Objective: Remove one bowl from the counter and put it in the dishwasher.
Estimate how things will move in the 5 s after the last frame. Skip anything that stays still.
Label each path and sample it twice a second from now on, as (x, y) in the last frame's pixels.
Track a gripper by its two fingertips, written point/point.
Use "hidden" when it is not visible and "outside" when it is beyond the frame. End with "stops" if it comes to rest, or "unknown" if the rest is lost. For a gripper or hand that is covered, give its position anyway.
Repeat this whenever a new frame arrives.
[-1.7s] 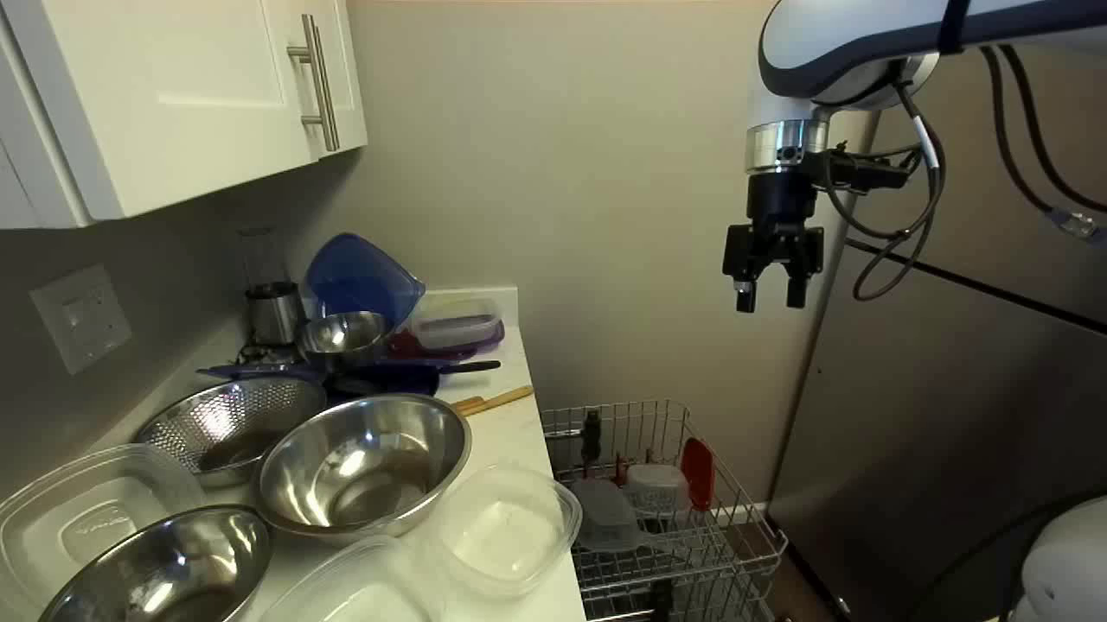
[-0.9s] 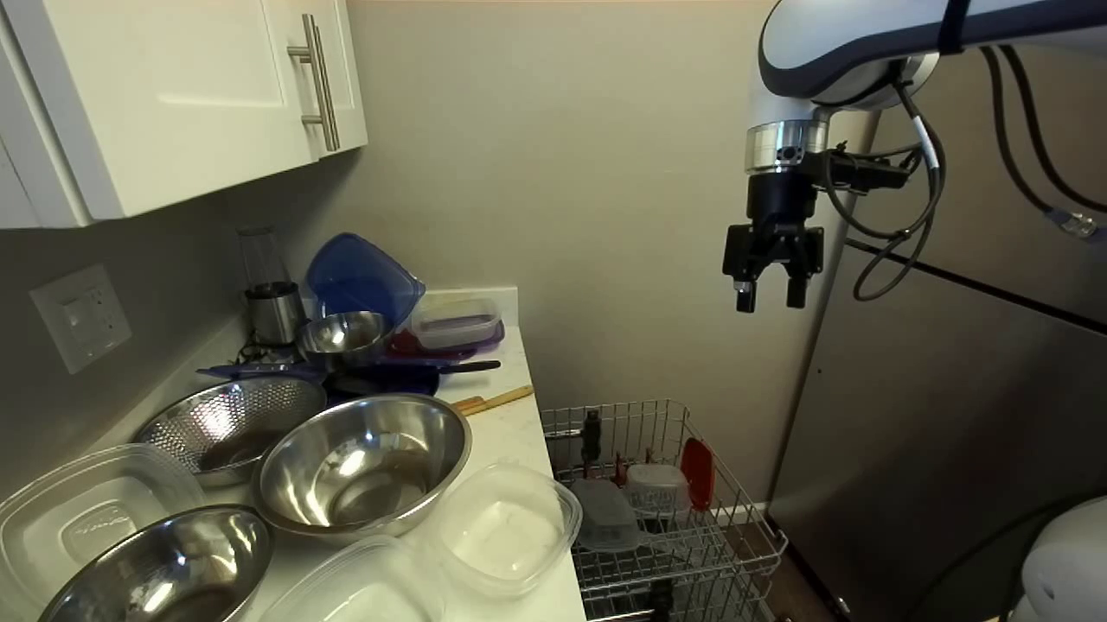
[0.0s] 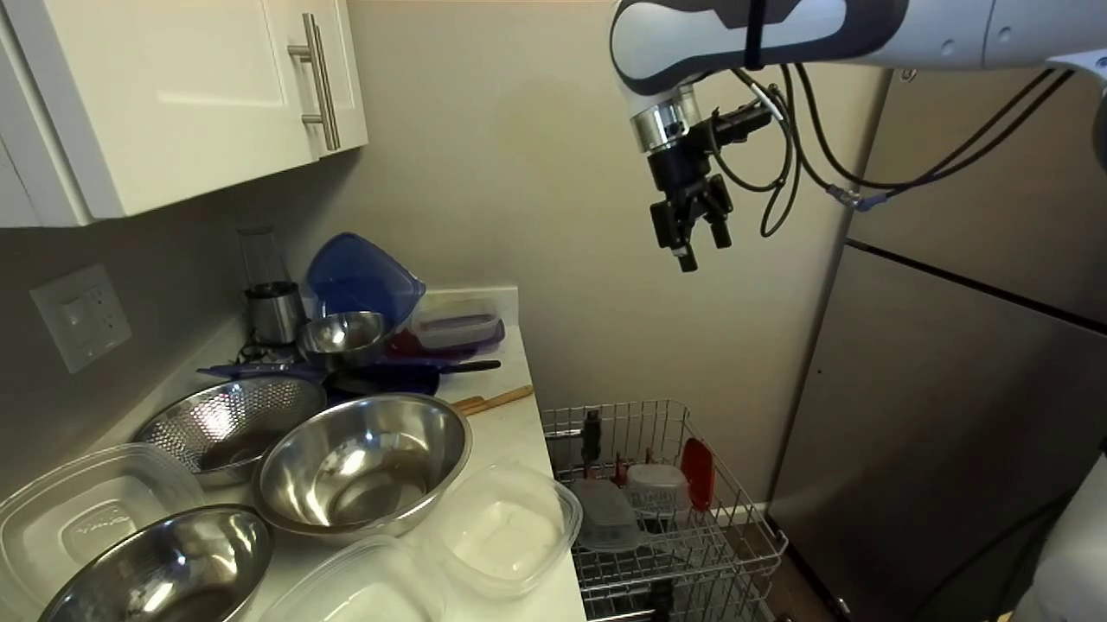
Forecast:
gripper: (725, 246)/(693, 269) (688, 260)/(659, 286) (676, 263)/(648, 294) (677, 261)/(648, 293) (677, 261)/(648, 293) (677, 261)/(648, 293) (627, 258)/(598, 288) (563, 291)/(536, 316) (563, 321)/(544, 347) (559, 325)/(539, 351) (524, 400)/(504, 429)

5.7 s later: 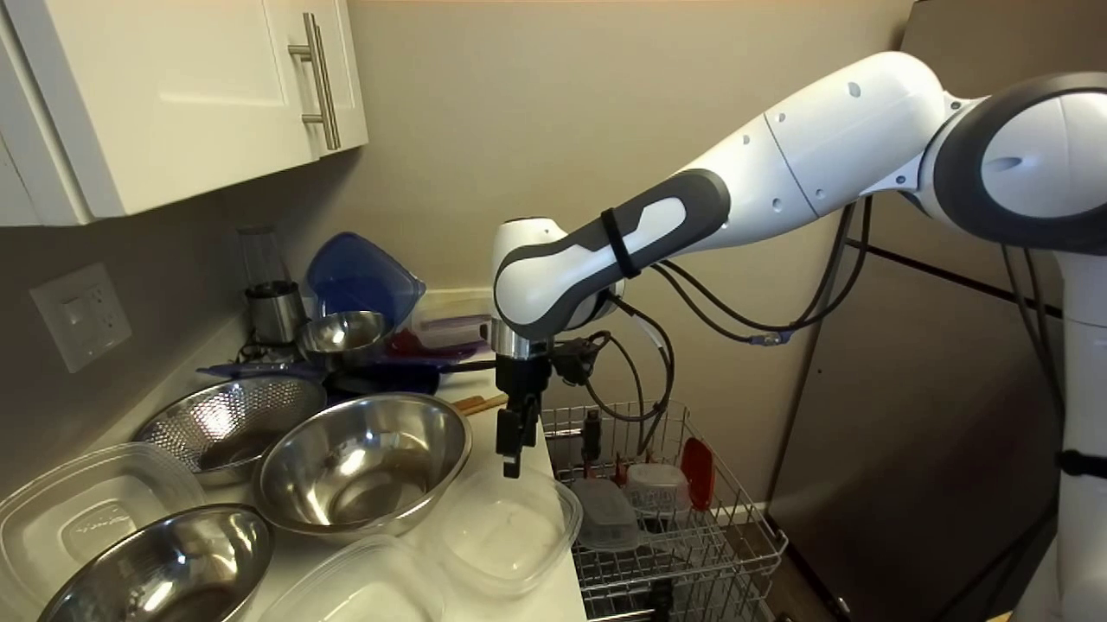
gripper: (529, 445)/(513, 474) (534, 473)/(524, 497) (531, 481)/(525, 498) (537, 470)/(534, 486) (564, 436)/(569, 435) (551, 456)/(558, 450) (544, 478)/(551, 466) (546, 483)/(556, 462) (547, 481)/(561, 452) (543, 491)/(561, 457) (542, 499)/(561, 462)

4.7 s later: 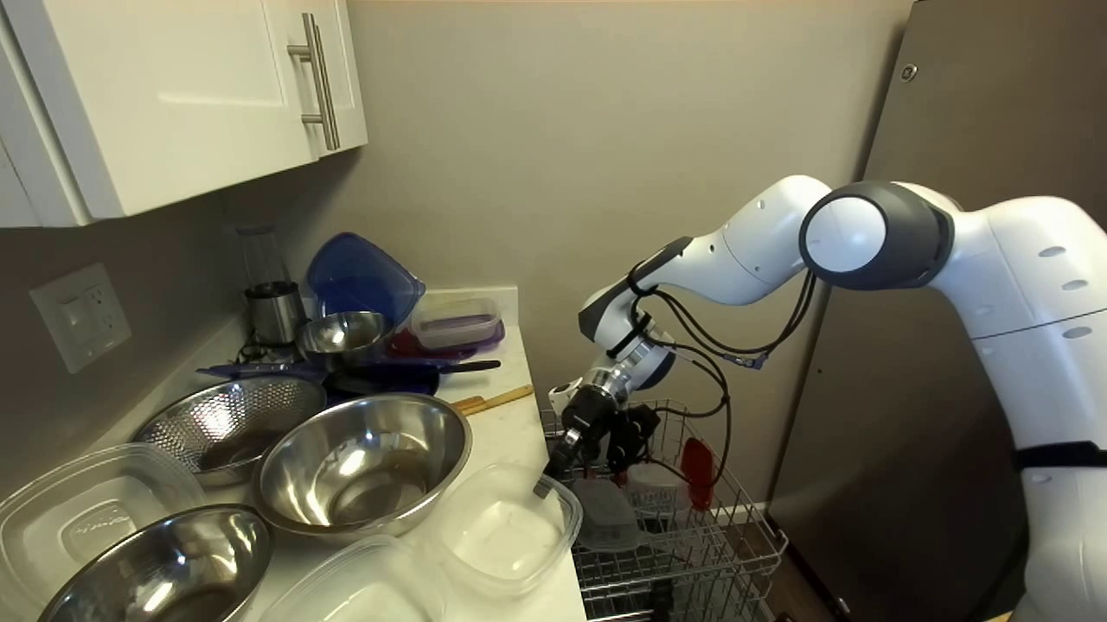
clear square plastic bowl: (507, 529) (504, 534) (491, 543) (476, 553) (470, 554) (474, 546) (476, 542) (497, 539) (537, 529) (586, 494) (632, 447)
large clear plastic container: (353, 600) (353, 600) (342, 606) (327, 615) (318, 619) stops
gripper: (542, 495)/(560, 459) (545, 498)/(564, 459) (544, 492)/(567, 450) (522, 504)/(547, 461) (520, 497)/(533, 476) (528, 486)/(528, 485) (528, 483)/(528, 482) (540, 480)/(541, 479) (577, 465)/(577, 464) (605, 430)/(605, 430) (656, 373)/(656, 373)

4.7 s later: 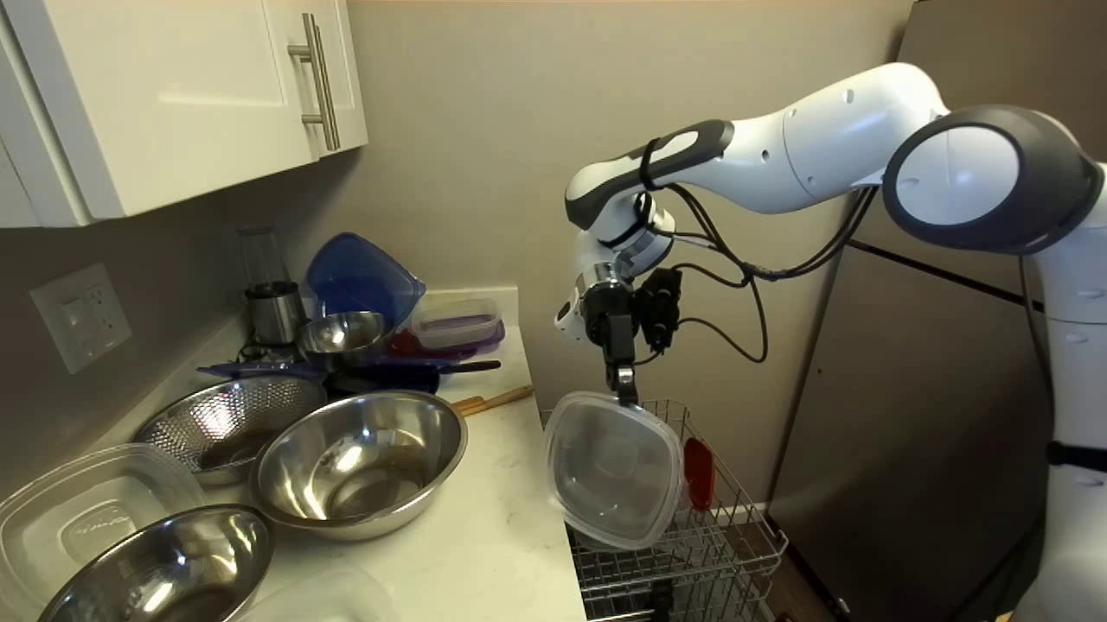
clear square plastic bowl: (612, 470) (650, 426) (637, 434) (627, 451) (638, 481) (649, 490) (660, 498) (668, 507) (674, 519) (689, 532) (703, 537)
gripper: (632, 404)/(632, 403) (665, 364)/(665, 364) (661, 384)/(661, 384) (629, 430)/(629, 431) (641, 465)/(641, 465) (654, 479)/(654, 479) (661, 476)/(661, 476) (682, 498)/(681, 498) (680, 515)/(679, 516) (688, 530)/(687, 531) (700, 526)/(700, 526)

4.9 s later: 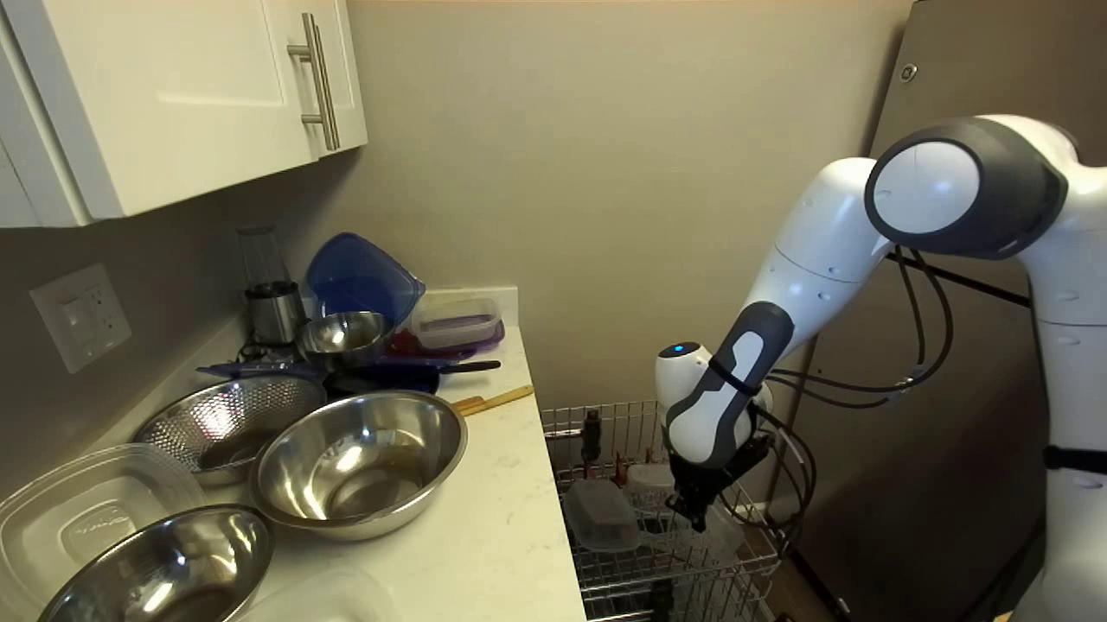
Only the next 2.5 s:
clear square plastic bowl: (702, 537) (705, 536) (708, 535) (707, 535) (694, 539) (684, 551)
gripper: (700, 528)/(699, 528) (693, 518)/(692, 518) (701, 519)/(701, 520) (704, 522)/(703, 522) (688, 509)/(687, 510) (691, 503)/(674, 514)

